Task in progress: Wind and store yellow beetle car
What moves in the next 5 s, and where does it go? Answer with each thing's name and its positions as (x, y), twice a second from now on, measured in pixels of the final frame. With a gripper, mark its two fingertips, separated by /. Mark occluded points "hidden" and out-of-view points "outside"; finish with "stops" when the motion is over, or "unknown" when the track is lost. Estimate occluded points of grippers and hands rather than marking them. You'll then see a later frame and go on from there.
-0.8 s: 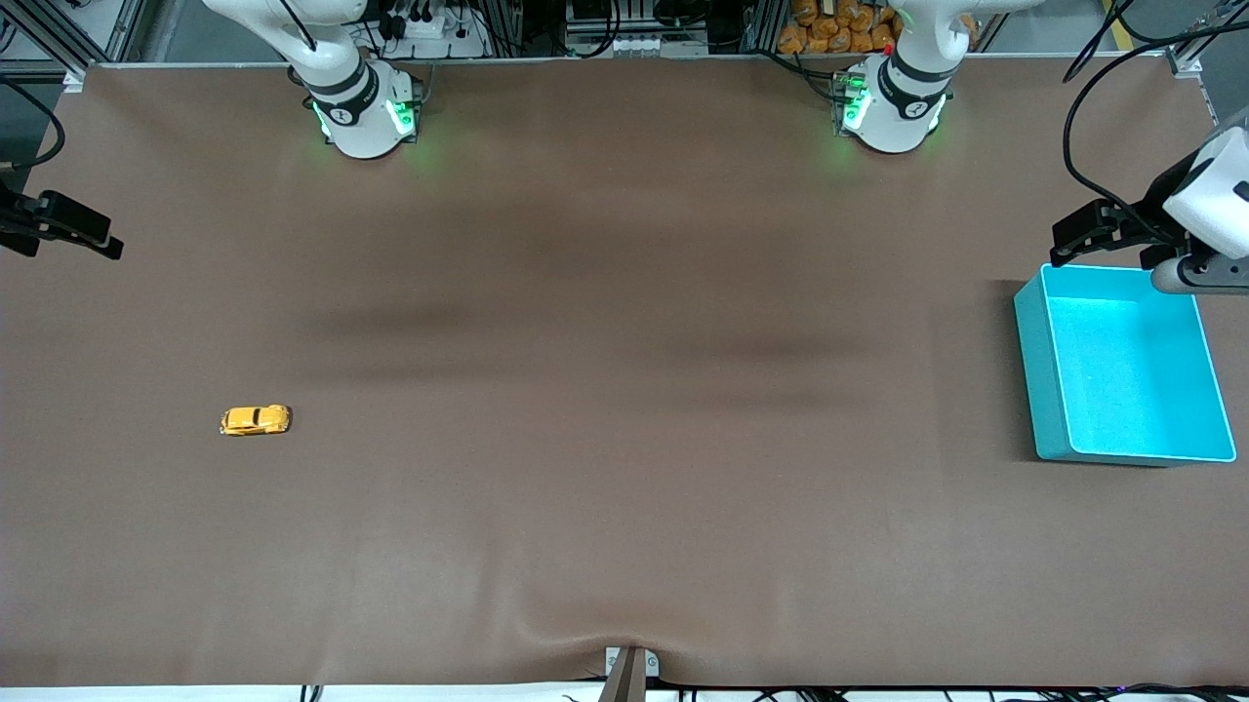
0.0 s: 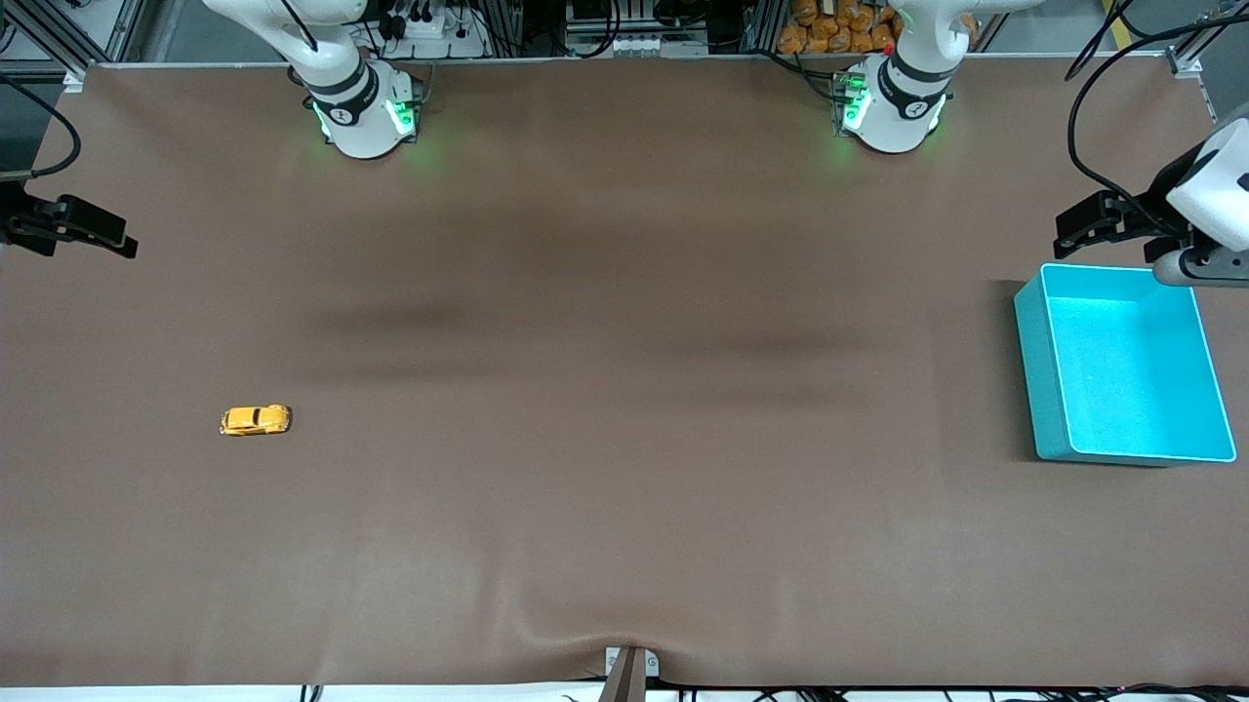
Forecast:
left gripper: (135, 255)/(137, 242) (148, 300)/(149, 286) (150, 328)/(147, 311) (143, 343)/(133, 319) (172, 377)/(171, 342) (202, 413)/(211, 364) (227, 443)/(243, 385) (238, 444)/(253, 393) (244, 441)/(256, 399) (246, 435)/(253, 404) (232, 432)/(239, 403)

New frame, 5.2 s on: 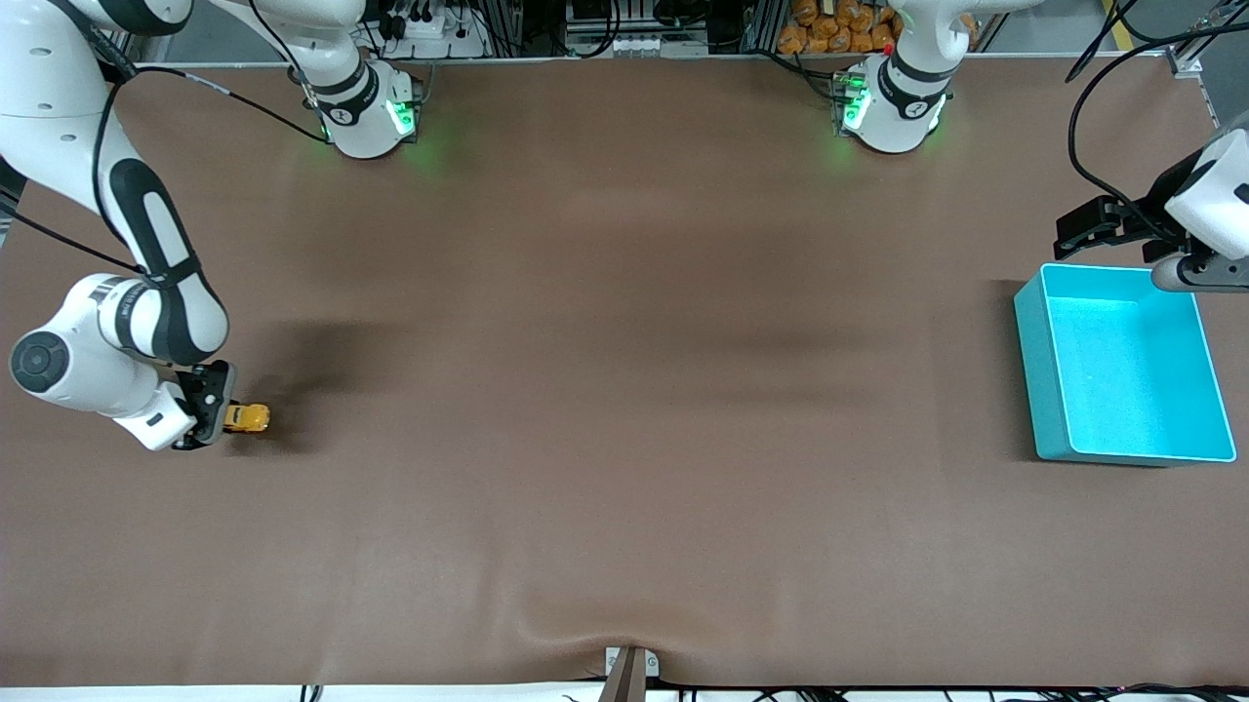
yellow toy beetle car: (234, 417) (191, 412) (146, 408) (134, 404) (280, 429) (534, 453) (876, 477) (1151, 497) hidden hidden hidden
left gripper: (222, 431)/(230, 402) (177, 427)/(186, 396) (129, 424)/(139, 393) (107, 427)/(125, 384) (107, 428)/(124, 381) (115, 437)/(128, 386) (128, 450)/(135, 395) (135, 449)/(139, 394) (134, 449)/(140, 392) (128, 448)/(138, 390) (109, 446)/(133, 386)
right gripper: (1058, 259)/(1054, 246) (1058, 259)/(1054, 246) (1058, 259)/(1054, 246) (1056, 261)/(1054, 248) (1056, 261)/(1054, 248) (1053, 264)/(1051, 250) (1048, 268)/(1046, 255) (1048, 273)/(1046, 259) (1045, 275)/(1043, 262) (1021, 285)/(1020, 269) (1015, 287)/(1013, 271)

